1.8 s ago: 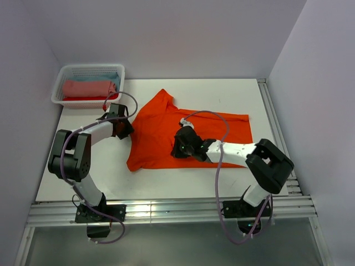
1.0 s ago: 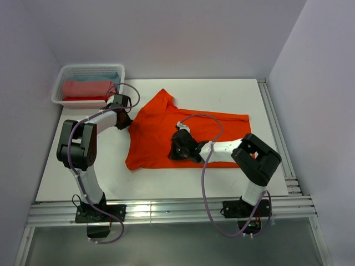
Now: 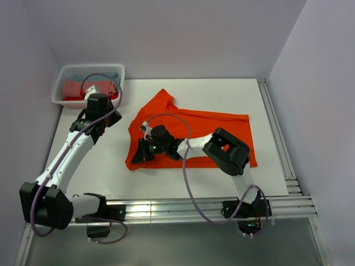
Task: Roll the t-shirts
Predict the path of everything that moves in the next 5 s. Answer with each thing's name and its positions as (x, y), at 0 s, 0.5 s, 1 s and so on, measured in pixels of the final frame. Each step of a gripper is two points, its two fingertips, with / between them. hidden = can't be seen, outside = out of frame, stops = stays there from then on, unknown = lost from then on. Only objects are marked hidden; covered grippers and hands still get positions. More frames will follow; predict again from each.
robot's left gripper: (116, 117)/(119, 114) (117, 123)/(121, 121) (118, 123)/(121, 121) (119, 123)/(123, 120) (128, 119)/(134, 115) (139, 95)/(151, 89) (149, 93)/(160, 88) (154, 90)/(164, 87) (160, 91)/(164, 89) (163, 91)/(163, 91) (159, 89)/(159, 89)
robot's right gripper: (131, 162)/(132, 162) (129, 164)/(130, 164) (126, 157)/(126, 157) (133, 167)/(133, 168) (153, 133)/(153, 134) (196, 117)/(199, 117) (213, 114)/(216, 115) (222, 118)/(224, 119) (221, 116)/(222, 117) (223, 120)/(225, 121) (236, 113)/(240, 118)

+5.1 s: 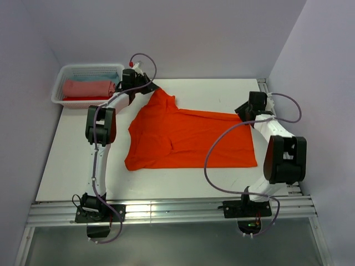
robot's left gripper: (158, 88)/(158, 88) (157, 87)/(157, 87) (156, 85)/(156, 85) (156, 87)/(156, 87) (154, 83)/(154, 83) (153, 87)/(153, 87) (155, 93)/(155, 93) (154, 102)/(154, 102) (151, 100)/(151, 100) (149, 100)/(149, 100) (149, 106)/(149, 106)
robot's right gripper: (237, 112)/(242, 118) (242, 116)/(245, 121) (245, 117)/(247, 122) (245, 118)/(246, 122) (246, 119)/(246, 119) (248, 115)/(248, 115) (246, 115)/(246, 115) (245, 117)/(245, 117) (246, 115)/(246, 115) (247, 117)/(247, 117) (247, 118)/(247, 118)

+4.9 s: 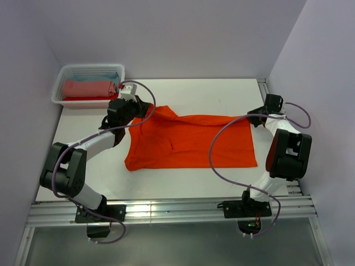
robot's left gripper: (150, 104)/(150, 104) (147, 107)/(147, 107) (148, 110)/(148, 110) (144, 114)/(144, 114) (144, 120)/(144, 120) (145, 122)/(145, 122) (144, 123)/(144, 123) (143, 126)/(143, 126) (142, 128)/(142, 128) (141, 127)/(141, 127) (140, 131)/(140, 131)
robot's right gripper: (247, 117)/(247, 117) (247, 119)/(247, 119) (247, 120)/(247, 120) (247, 124)/(247, 124) (250, 125)/(250, 125) (251, 129)/(251, 129) (251, 130)/(251, 130) (250, 132)/(250, 132) (250, 132)/(250, 132) (251, 133)/(251, 133) (250, 137)/(250, 137)

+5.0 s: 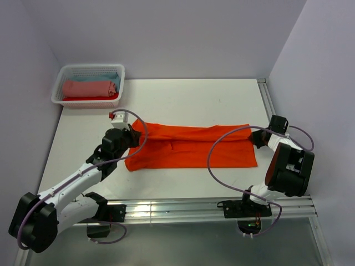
robot's left gripper: (140, 132)/(140, 132) (140, 140)/(141, 140) (132, 138)/(143, 135) (129, 123)/(139, 119) (131, 123)/(141, 119) (133, 120)/(140, 117) (139, 120)/(139, 120) (134, 118)/(134, 118) stops
robot's right gripper: (249, 138)/(249, 138) (249, 137)/(250, 141) (250, 130)/(253, 137) (243, 125)/(247, 131) (247, 126)/(248, 127) (247, 127)/(247, 127) (249, 126)/(249, 126) (250, 126)/(250, 126) (242, 114)/(245, 118) (182, 104)/(194, 105) (162, 126)/(170, 123)

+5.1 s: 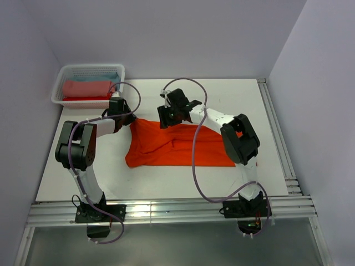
robot's right gripper: (160, 128)/(168, 125) (157, 133)/(163, 130) (157, 133)/(162, 131) (160, 136)/(163, 135) (160, 136)/(164, 134) (161, 134)/(162, 133) (164, 136)/(164, 136) (166, 141)/(166, 141) (171, 150)/(172, 149) (172, 151)/(176, 149) (158, 135)/(158, 135)

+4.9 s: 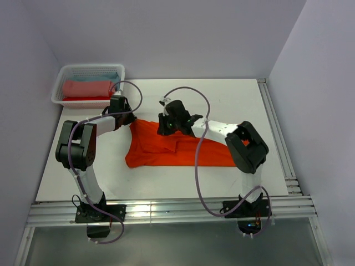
orange t-shirt: (188, 145) (188, 145) (187, 146) (187, 145) (187, 145) (187, 145) (187, 142) (185, 140) (177, 149) (172, 156) (171, 156)
robot's left gripper: (136, 118)/(136, 118) (136, 118)/(136, 118) (136, 119)/(136, 119) (136, 119)/(136, 119) (136, 119)/(136, 119) (137, 116)/(137, 116) (139, 112)/(139, 112) (142, 106)/(142, 106) (144, 102)/(144, 102) (142, 102)/(147, 100) (130, 105)/(137, 102)
robot's right gripper: (157, 133)/(158, 133) (158, 151)/(159, 151) (157, 162)/(157, 162) (159, 148)/(160, 148) (170, 150)/(170, 150) (173, 151)/(173, 151) (191, 148)/(191, 148) (192, 151)/(192, 151) (165, 168)/(165, 168) (168, 145)/(172, 144) (158, 113)/(166, 113)

